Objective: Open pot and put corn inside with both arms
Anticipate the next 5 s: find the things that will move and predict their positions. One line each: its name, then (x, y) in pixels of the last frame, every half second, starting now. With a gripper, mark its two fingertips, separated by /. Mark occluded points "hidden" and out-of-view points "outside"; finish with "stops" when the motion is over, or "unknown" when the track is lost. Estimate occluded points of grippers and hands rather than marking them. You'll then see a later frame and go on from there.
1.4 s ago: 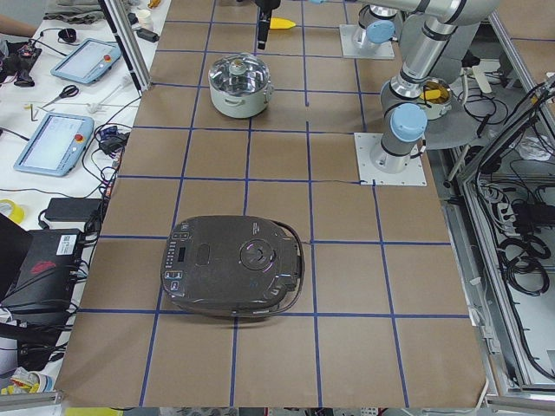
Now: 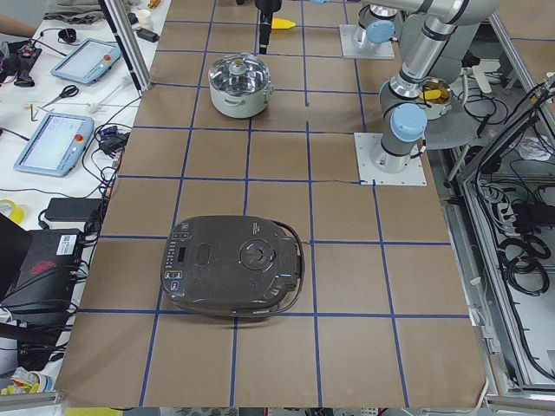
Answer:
right gripper: (263, 55)/(263, 49) (261, 56)/(261, 51) (261, 57)/(261, 52) (259, 58)/(260, 53) (250, 59)/(251, 54) (238, 64)/(239, 58) (235, 70)/(236, 63) (234, 74)/(235, 66) (235, 74)/(236, 66) stops

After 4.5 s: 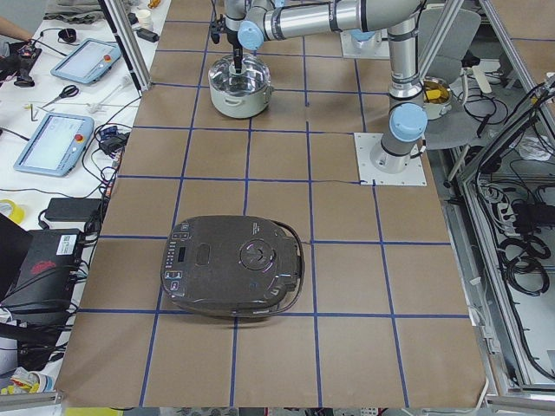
glass pot lid: (238, 73) (239, 72) (236, 73) (232, 81) (233, 121) (233, 161) (236, 178) (240, 183) stops
yellow corn cob: hidden hidden hidden hidden hidden (238, 66) (239, 73) (239, 85) stops
right gripper: (238, 74)/(238, 66) (238, 71)/(239, 66) (235, 72)/(236, 67) (232, 81)/(233, 76) (231, 121)/(232, 115) (230, 161)/(231, 154) (232, 178)/(233, 171) (237, 182)/(237, 175) (240, 144)/(240, 137) (243, 105)/(243, 98) (245, 70)/(245, 63)
left gripper: outside outside outside outside outside (227, 68)/(228, 62) (227, 55)/(227, 50) (226, 34)/(226, 30) outside outside outside

